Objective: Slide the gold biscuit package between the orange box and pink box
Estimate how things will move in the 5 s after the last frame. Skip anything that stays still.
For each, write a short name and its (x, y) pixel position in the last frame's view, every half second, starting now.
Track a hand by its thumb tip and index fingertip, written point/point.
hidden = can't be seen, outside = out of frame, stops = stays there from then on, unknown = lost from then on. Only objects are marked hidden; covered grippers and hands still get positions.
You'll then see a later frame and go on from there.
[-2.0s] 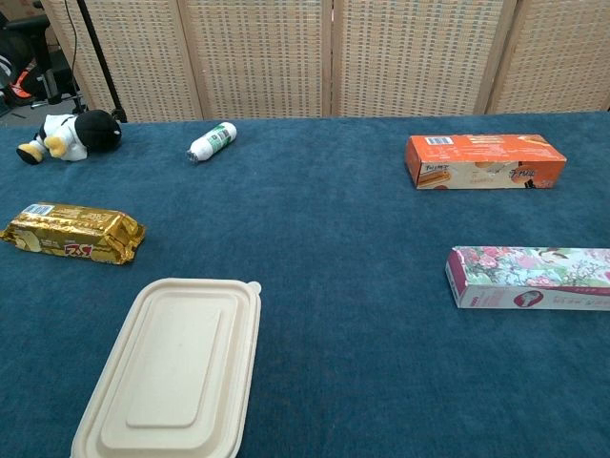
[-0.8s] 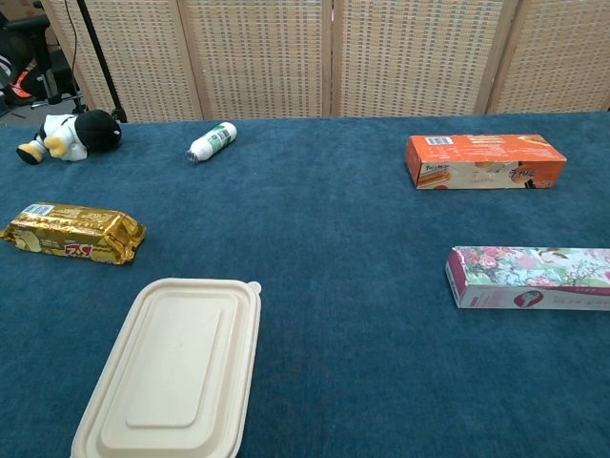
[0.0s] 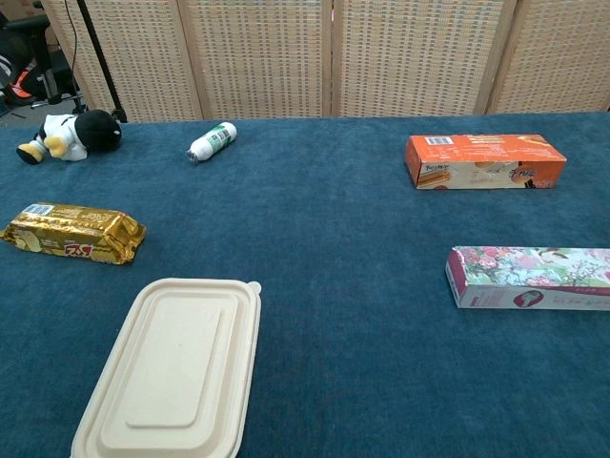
gold biscuit package: (73, 233) (73, 233) (73, 233) (73, 233) (73, 233) (73, 233) (73, 233) (75, 233) (90, 235) (127, 240) (159, 247)
left robot hand: outside outside outside outside outside outside outside (10, 197)/(14, 190) (31, 202)/(38, 198) (63, 212)/(74, 209) (87, 226)/(102, 222)

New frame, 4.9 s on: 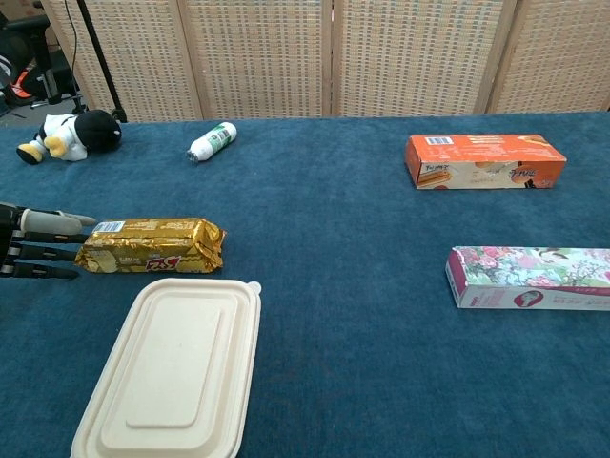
gold biscuit package: (151, 245) (192, 252) (221, 256) (246, 257) (279, 260) (301, 262) (330, 264) (341, 265) stops
left robot hand: (80, 226)/(95, 221) (113, 227)/(130, 224) (144, 226)/(161, 223) (173, 224)/(187, 220) (210, 220)/(222, 216) (240, 219)/(248, 214) (273, 221)/(275, 215) (254, 210)/(259, 197) (139, 190)/(158, 149) outside outside

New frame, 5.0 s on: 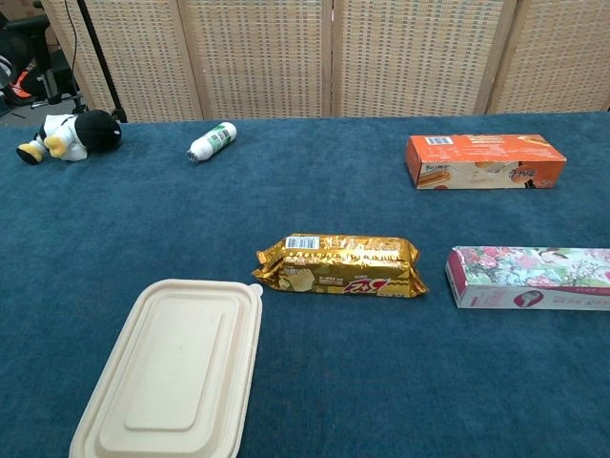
right robot hand: outside outside outside outside (518, 301)/(443, 183) (450, 292)/(393, 185) (423, 301)/(375, 198) (407, 311)/(364, 210) (377, 318)/(339, 219) (355, 304)/(318, 208) (333, 300)/(297, 206)

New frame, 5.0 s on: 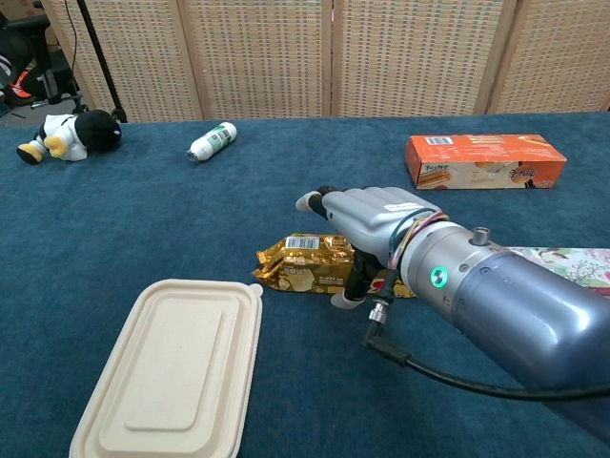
gold biscuit package: (341, 265) (341, 265) (343, 264) (352, 257) (363, 251) (362, 249) (361, 248) (374, 243) (387, 236) (406, 229) (410, 227)
pink floral box: (534, 278) (534, 278) (534, 278) (534, 278) (534, 278) (534, 278) (534, 278) (534, 278) (536, 278) (548, 278) (551, 279)
right robot hand: (333, 300)/(297, 206) (316, 282)/(284, 194) (309, 270)/(279, 186) (325, 266)/(296, 188) (333, 257)/(303, 181) (325, 246)/(295, 172) (333, 245)/(303, 171) (364, 248)/(335, 172) (383, 249)/(356, 177) (404, 242)/(375, 172) (417, 246)/(386, 174)

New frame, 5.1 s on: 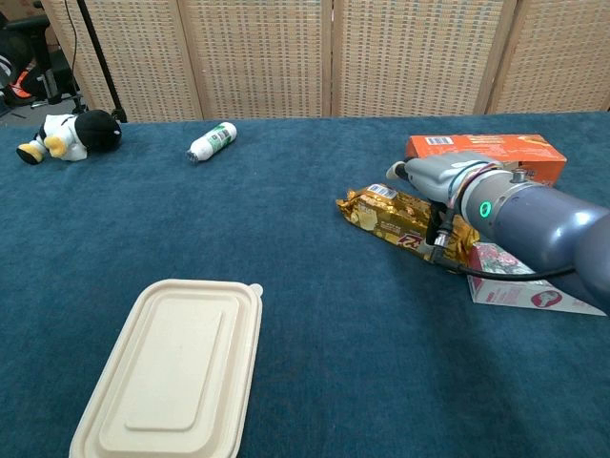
gold biscuit package: (410, 227) (409, 222) (409, 221) (406, 213) stops
right robot hand: (419, 247)/(388, 176) (442, 243)/(411, 171) (431, 238)/(401, 168) (427, 225)/(397, 156) (431, 219)/(400, 149) (438, 218)/(407, 150) (433, 219)/(382, 146) (387, 239)/(326, 174) (375, 254)/(313, 195) (366, 255)/(302, 203) (365, 252)/(299, 211)

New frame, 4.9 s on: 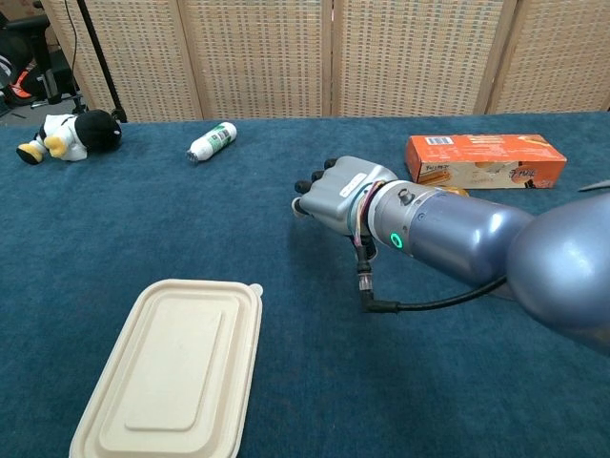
gold biscuit package: (406, 209) (406, 209) (406, 209) (416, 211) (435, 214) (454, 218) (467, 220) stops
right robot hand: (363, 254)/(296, 213) (372, 247)/(310, 204) (394, 229)/(331, 190) (415, 230)/(352, 190) (437, 235)/(371, 195) (459, 239)/(391, 198) (474, 243)/(401, 203) (478, 250)/(406, 208) (477, 247)/(405, 207) (470, 238)/(397, 199) (436, 229)/(364, 192)

